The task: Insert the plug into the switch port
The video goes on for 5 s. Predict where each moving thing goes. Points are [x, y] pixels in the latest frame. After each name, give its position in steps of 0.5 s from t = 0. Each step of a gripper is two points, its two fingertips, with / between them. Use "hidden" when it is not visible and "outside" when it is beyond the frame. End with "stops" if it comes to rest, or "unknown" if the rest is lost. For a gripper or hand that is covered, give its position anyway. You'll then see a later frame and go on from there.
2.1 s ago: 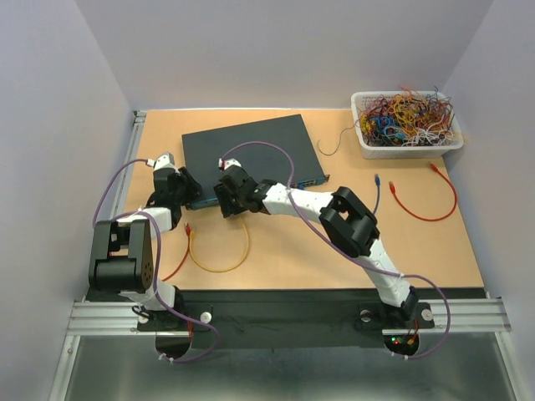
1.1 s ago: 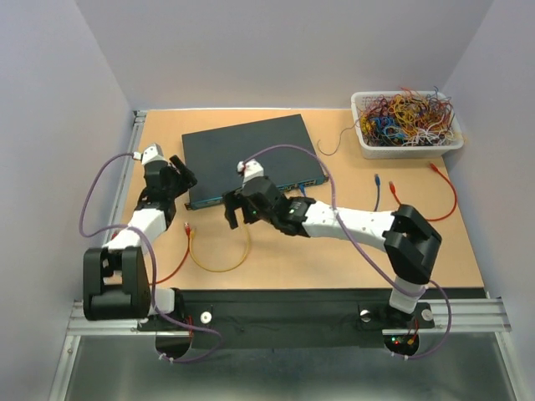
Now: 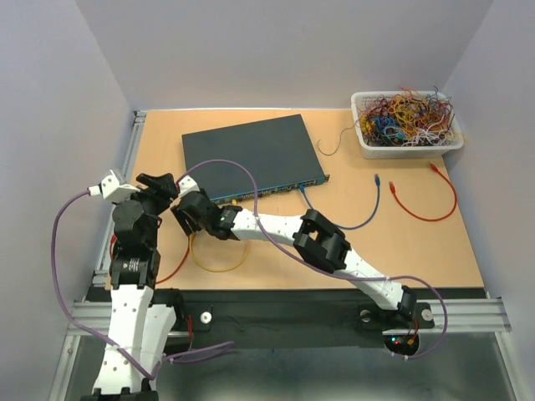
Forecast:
red network cable: [152, 263] [152, 263] [151, 264] [165, 269] [190, 264] [236, 258] [263, 275] [269, 275] [270, 271] [272, 269] [272, 264]
robot's left gripper: [153, 185]/[168, 174] [142, 184]/[159, 172] [142, 184]/[159, 172] [142, 185]/[159, 172] [144, 178]/[162, 168] [191, 170]/[205, 174] [226, 184]/[232, 194] [249, 197]/[254, 208] [270, 208]/[275, 217] [284, 208]/[289, 216] [285, 206]/[289, 216]
robot's right gripper: [184, 222]/[199, 211] [180, 226]/[192, 218] [179, 231]/[184, 227] [182, 229]/[183, 228] [198, 209]/[200, 207] [247, 200]/[248, 199] [262, 198]/[261, 198] [263, 192]/[262, 192] [264, 191]/[264, 191] [271, 190]/[271, 190] [274, 190]/[273, 189]

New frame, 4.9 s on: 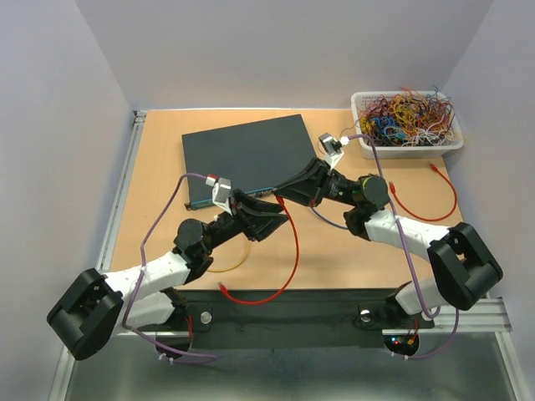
red network cable: [273, 264] [272, 262] [274, 255] [277, 252] [278, 252] [278, 251] [278, 251] [279, 251] [280, 250] [297, 232] [296, 233]
robot's left gripper: [284, 205]/[288, 215] [298, 216]/[299, 219] [296, 209]/[296, 209] [301, 207]/[301, 207] [299, 201]/[299, 201] [300, 204]/[300, 204] [301, 205]/[301, 205] [302, 204]/[302, 204] [303, 203]/[303, 203] [282, 192]/[296, 197] [243, 155]/[260, 154]
robot's right gripper: [273, 190]/[273, 189] [275, 192]/[275, 191] [284, 186]/[287, 175] [274, 189]/[281, 182] [282, 192]/[290, 184] [279, 199]/[285, 191] [278, 197]/[282, 192] [279, 195]/[281, 192] [281, 193]/[283, 191] [310, 182]/[313, 181] [325, 195]/[328, 195]

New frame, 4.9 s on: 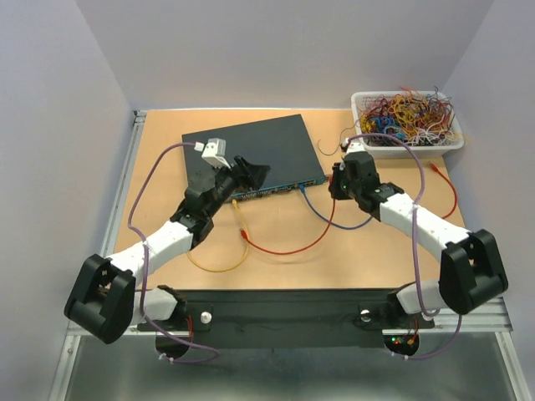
red network cable: [298, 231] [288, 238] [284, 231] [285, 227] [285, 224] [283, 222] [280, 216] [277, 208] [277, 205] [277, 216] [278, 222]
robot's left gripper: [252, 165]/[268, 166] [221, 123]/[235, 119] [212, 121]/[226, 117] [210, 125]/[224, 121] stops
robot's right gripper: [329, 188]/[332, 188] [317, 200]/[320, 199] [311, 197]/[313, 197] [316, 194]/[318, 194] [315, 194]/[317, 194] [315, 194]/[317, 194] [313, 192]/[315, 191] [311, 190]/[313, 189] [311, 188]/[313, 188] [310, 195]/[312, 195] [313, 198]/[315, 197]

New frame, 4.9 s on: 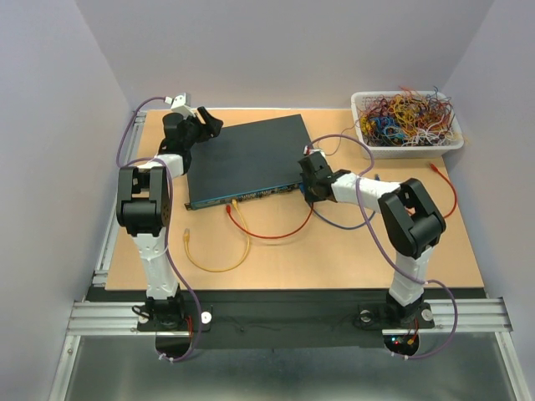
red network cable: [278, 221] [281, 223] [282, 223] [281, 223] [281, 223] [281, 223] [280, 220] [280, 212] [280, 207] stops
blue network cable: [344, 208] [344, 208] [344, 208] [344, 208] [344, 208] [344, 208] [344, 207] [343, 201] stops
robot's left gripper: [207, 125]/[221, 122] [208, 125]/[222, 122] [208, 125]/[222, 122] [208, 126]/[222, 122] [208, 126]/[222, 123] [208, 126]/[222, 123] [207, 126]/[221, 123] [207, 128]/[221, 124] [208, 131]/[222, 127] [221, 139]/[235, 136] [234, 159]/[249, 157]
robot's right gripper: [311, 197]/[313, 197] [320, 198]/[323, 198] [315, 197]/[317, 197] [314, 195]/[316, 195] [314, 194]/[316, 194] [315, 193]/[317, 192] [314, 191]/[316, 190] [307, 176]/[309, 176] [304, 178]/[321, 176] [310, 151]/[328, 153] [303, 141]/[318, 143]

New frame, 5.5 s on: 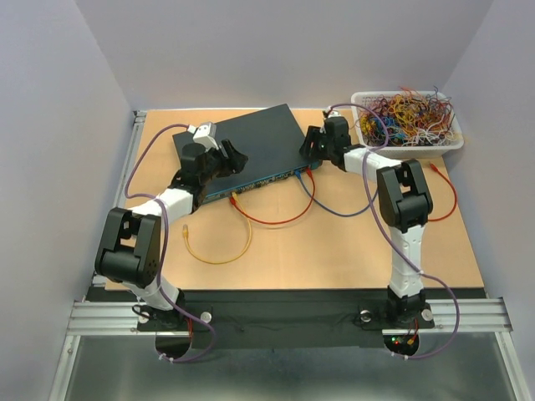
red network cable: [430, 200] [430, 200] [430, 200] [430, 200] [430, 200] [421, 204] [385, 211] [329, 206] [337, 198] [344, 193] [340, 195]
robot's left gripper: [231, 159]/[247, 157] [232, 159]/[247, 157] [231, 162]/[247, 161] [236, 166]/[251, 165] [241, 168]/[256, 168] [242, 168]/[257, 168] [245, 165]/[260, 166] [244, 162]/[259, 165] [243, 162]/[258, 166] [240, 151]/[257, 153] [225, 101]/[239, 99]
robot's right gripper: [299, 153]/[313, 155] [298, 163]/[311, 164] [310, 169]/[327, 170] [377, 183]/[394, 191] [384, 188]/[399, 196] [391, 189]/[391, 189] [343, 186]/[344, 186] [310, 207]/[310, 206] [308, 206]/[309, 206] [303, 168]/[304, 168] [306, 184]/[307, 183]

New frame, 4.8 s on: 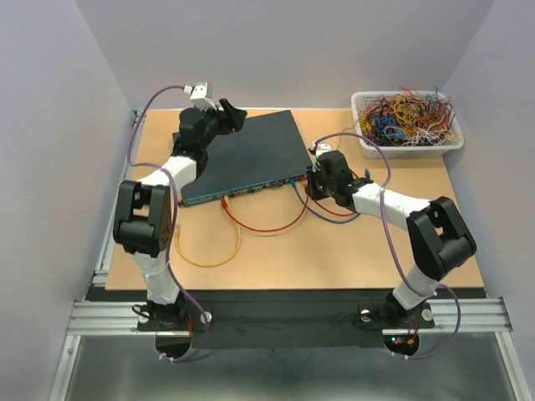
red network cable: [273, 215] [273, 215] [273, 215] [273, 215] [273, 215] [273, 215] [273, 215] [273, 214] [274, 210] [278, 202] [278, 200]
red network cable: [340, 195] [341, 194] [342, 190] [342, 188] [342, 187] [342, 187] [343, 186] [343, 186] [343, 183] [343, 171] [342, 169]
yellow network cable: [214, 241] [214, 241] [214, 241] [214, 241] [214, 241] [214, 241] [214, 241] [214, 241] [215, 239] [220, 232] [221, 231]
blue network cable: [336, 203] [336, 203] [336, 203] [336, 203] [336, 203] [336, 203] [336, 203] [336, 202] [337, 199] [338, 189] [339, 187]
robot's left gripper: [230, 112]/[245, 111] [213, 113]/[225, 108] [215, 113]/[226, 108] [217, 121]/[228, 116] stops
robot's right gripper: [307, 190]/[308, 189] [306, 188]/[307, 187] [305, 186]/[306, 186] [306, 183]/[308, 183] [307, 183]/[309, 183] [307, 182]/[308, 182] [307, 181]/[308, 181] [306, 181]/[307, 180] [305, 176]/[307, 176] [305, 161]/[307, 160] [302, 157]/[309, 155]

